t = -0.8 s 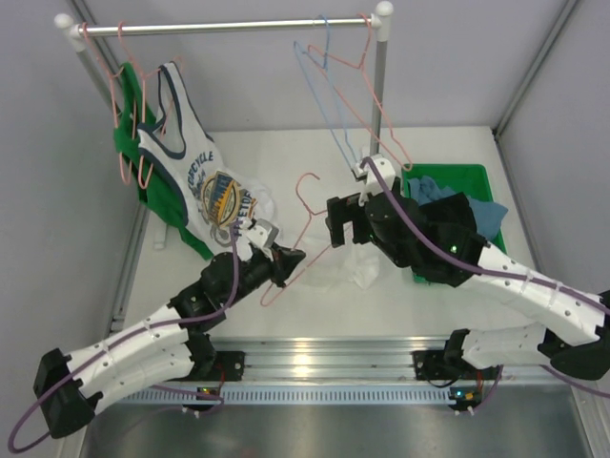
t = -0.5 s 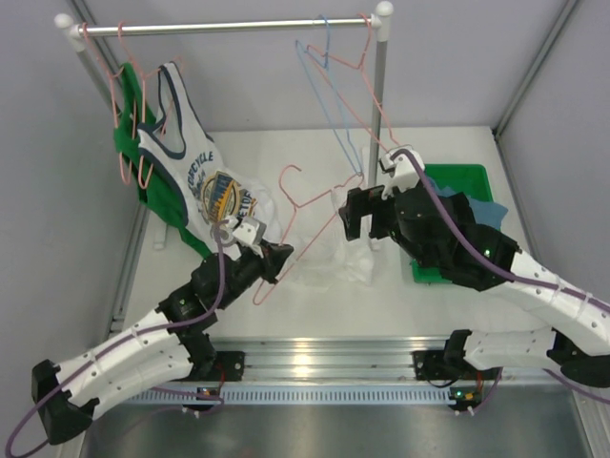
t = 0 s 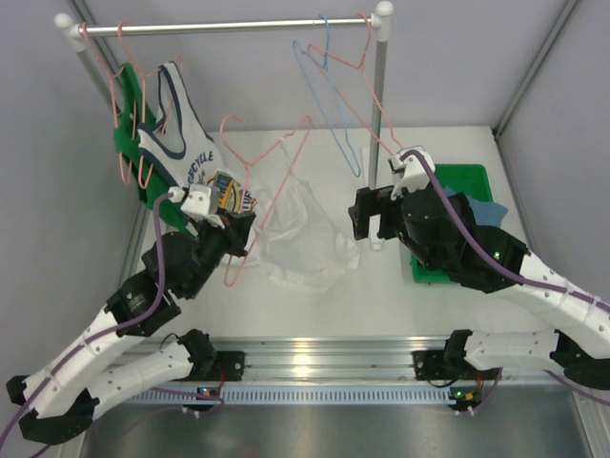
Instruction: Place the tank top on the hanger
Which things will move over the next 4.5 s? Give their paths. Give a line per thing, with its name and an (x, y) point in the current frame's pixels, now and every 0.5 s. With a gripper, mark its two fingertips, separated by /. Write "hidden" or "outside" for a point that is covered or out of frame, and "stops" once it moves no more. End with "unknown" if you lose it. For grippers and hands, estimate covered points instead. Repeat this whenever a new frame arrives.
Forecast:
pink wire hanger: (261, 192) (244, 146) (221, 124) (207, 98) (198, 93) (196, 99) (194, 103) stops
plain white tank top: (302, 231) (271, 206) (263, 199) (256, 184) (247, 180) (247, 182) stops
robot's left gripper: (253, 212)/(253, 212) (238, 172)/(238, 172) (221, 153)/(221, 153) (203, 121)/(203, 121) (195, 116)/(195, 116) (198, 124)/(198, 124) (184, 127)/(199, 125) (166, 122)/(187, 119) (224, 153)/(238, 155) (284, 244)/(296, 246)
robot's right gripper: (350, 208)/(392, 197) (354, 207)/(396, 196) (357, 207)/(399, 196) (358, 206)/(401, 195) (356, 209)/(397, 198) (353, 215)/(395, 203) (353, 216)/(393, 204) (351, 216)/(391, 205) (351, 225)/(391, 214) (370, 240)/(409, 235)

